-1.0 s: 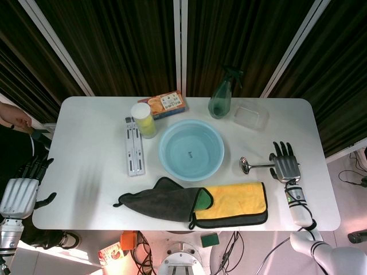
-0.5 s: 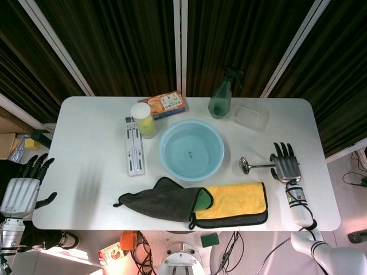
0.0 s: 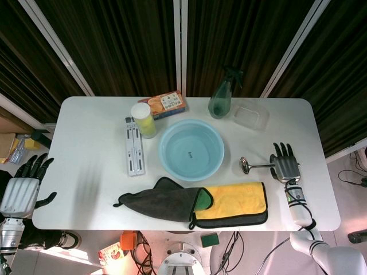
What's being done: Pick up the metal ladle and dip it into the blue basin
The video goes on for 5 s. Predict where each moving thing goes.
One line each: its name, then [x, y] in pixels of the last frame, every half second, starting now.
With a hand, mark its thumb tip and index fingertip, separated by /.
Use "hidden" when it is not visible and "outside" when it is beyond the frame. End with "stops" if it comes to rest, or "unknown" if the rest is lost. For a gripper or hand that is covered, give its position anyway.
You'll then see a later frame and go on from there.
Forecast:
metal ladle: [268, 166] [268, 166] [268, 165] [266, 164] [267, 163] [260, 159] [240, 148] [222, 141] [214, 141] [210, 145] [208, 149]
left robot hand: [56, 193]/[53, 159] [56, 193]/[53, 159] [55, 193]/[52, 158] [55, 193]/[53, 159] [55, 194]/[53, 160] [56, 194]/[54, 159] [55, 193]/[52, 159] [53, 192]/[50, 157] [52, 191]/[48, 156] [50, 191]/[47, 156] [49, 191]/[45, 156]
right robot hand: [272, 168]/[271, 160] [272, 168]/[272, 161] [271, 167]/[271, 161] [270, 166]/[270, 161] [272, 165]/[272, 160] [267, 162]/[267, 158] [248, 152]/[248, 147] [228, 145]/[228, 140] [218, 144]/[218, 139] [214, 147]/[213, 142] [213, 151]/[212, 145]

